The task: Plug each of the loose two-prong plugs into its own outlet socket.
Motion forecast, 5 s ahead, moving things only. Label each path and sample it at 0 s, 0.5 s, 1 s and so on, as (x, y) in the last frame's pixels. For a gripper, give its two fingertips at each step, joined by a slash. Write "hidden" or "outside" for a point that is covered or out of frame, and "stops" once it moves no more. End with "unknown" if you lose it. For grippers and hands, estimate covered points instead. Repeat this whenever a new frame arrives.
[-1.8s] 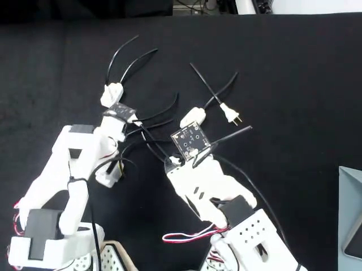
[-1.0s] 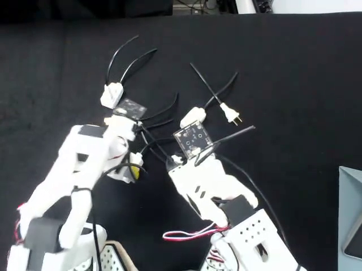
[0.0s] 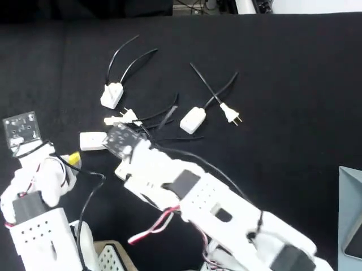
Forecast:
white outlet socket with black cord: (129, 168) hidden hidden hidden hidden hidden hidden hidden hidden (137, 167) (137, 167)
left gripper: (79, 153)/(60, 157) (78, 157)/(60, 160) (77, 160)/(61, 163) (76, 161)/(61, 164) (76, 161)/(61, 164) (76, 161)/(61, 164) (76, 161)/(61, 164) (77, 162)/(62, 164) (85, 161)/(65, 162) (105, 162)/(78, 158) (127, 167)/(104, 158)
right gripper: (130, 171)/(136, 163) (127, 170)/(133, 162) (124, 169)/(130, 161) (123, 168)/(129, 160) (123, 168)/(129, 160) (122, 168)/(129, 160) (122, 171)/(129, 162) (123, 173)/(132, 161) (126, 174)/(137, 159) (136, 177)/(150, 159) (166, 164)/(182, 151)

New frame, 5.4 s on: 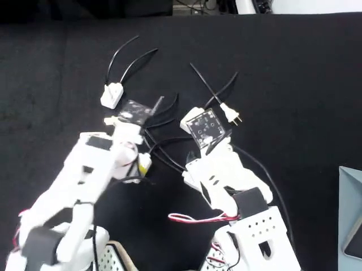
white outlet socket with black cord: (137, 167) (135, 157) hidden hidden (134, 93) hidden (134, 93) stops
left gripper: (144, 171)/(126, 158) (143, 159)/(127, 150) (137, 100)/(120, 94) (145, 90)/(125, 84) (147, 92)/(121, 84) (163, 128)/(147, 113) (175, 171)/(169, 154) (178, 170)/(173, 158) (175, 174)/(170, 161) (182, 183)/(178, 165) (199, 191)/(198, 169)
right gripper: (189, 155)/(208, 145) (189, 155)/(208, 145) (190, 156)/(208, 146) (193, 155)/(211, 145) (211, 147)/(228, 140) (246, 132)/(261, 132) (252, 132)/(266, 132) (252, 132)/(266, 132) (252, 132)/(266, 132) (256, 131)/(270, 132) (261, 130)/(275, 132)

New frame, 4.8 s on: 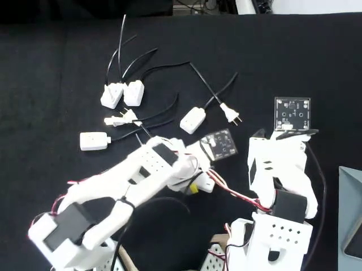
white outlet socket with black cord: (200, 180) (200, 180) hidden hidden hidden hidden (128, 173) stops
left gripper: (196, 191)/(195, 169) (204, 191)/(202, 169) (200, 190)/(200, 173) (193, 192)/(191, 174) (152, 183)/(142, 171) (133, 183)/(119, 172) (130, 174)/(110, 165) (114, 159)/(89, 156) (106, 160)/(81, 158) (106, 164)/(82, 161) (106, 165)/(83, 162)
right gripper: (261, 130)/(275, 132) (261, 130)/(275, 132) (261, 130)/(275, 132) (261, 130)/(275, 132) (258, 129)/(272, 131) (257, 129)/(271, 131) (249, 131)/(264, 131) (244, 124)/(261, 121) (235, 118)/(251, 110) (224, 118)/(241, 107) (224, 116)/(236, 108)

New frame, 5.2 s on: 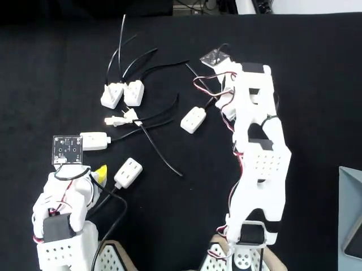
right gripper: (225, 115)/(234, 108) (229, 113)/(237, 107) (217, 117)/(225, 111) (204, 130)/(212, 124) (191, 143)/(199, 137) (192, 146)/(200, 139) (189, 142)/(197, 136) (196, 143)/(203, 137) (195, 143)/(203, 136) (196, 142)/(204, 135) (198, 141)/(206, 134)

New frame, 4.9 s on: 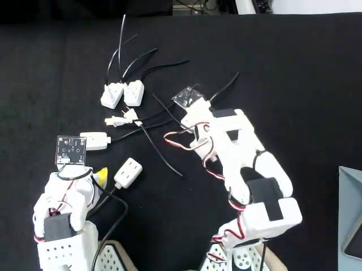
white two-prong plug with black cord: hidden (204, 136) hidden (158, 146) (152, 157) (149, 155) (146, 152) (136, 160) (134, 164) stops
left gripper: (107, 167)/(83, 164) (107, 168)/(84, 165) (103, 152)/(76, 154) (113, 126)/(83, 132) (141, 127)/(109, 126) (102, 131)/(74, 137) (62, 135)/(39, 147) (55, 137)/(32, 150) stops
right gripper: (197, 141)/(205, 135) (201, 140)/(209, 133) (182, 144)/(188, 136) (150, 148)/(157, 139) (140, 160)/(148, 150) (136, 156)/(144, 147) (133, 152)/(140, 143) (124, 160)/(132, 152) (123, 166)/(130, 157) (124, 165)/(131, 157) (126, 166)/(133, 158)

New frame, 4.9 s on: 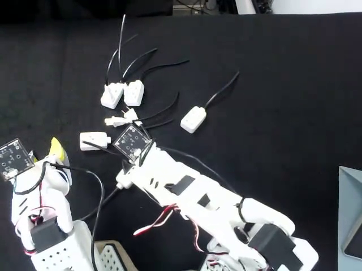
white outlet socket with black cord: (130, 173) (132, 176) (133, 176) (139, 180) (138, 179) (135, 175) (136, 174) (135, 172) (139, 156) (157, 110) (173, 74)
white two-prong plug with black cord: (136, 165) (137, 166) hidden hidden hidden hidden hidden (144, 162) (143, 160) hidden hidden
right gripper: (126, 166)/(133, 158) (128, 168)/(135, 159) (130, 168)/(137, 159) (141, 171)/(146, 162) (142, 171)/(147, 162) (140, 167)/(145, 158) (141, 166)/(147, 157) (141, 165)/(147, 156) (144, 150)/(151, 142) (164, 105)/(171, 98) (182, 69)/(191, 62)

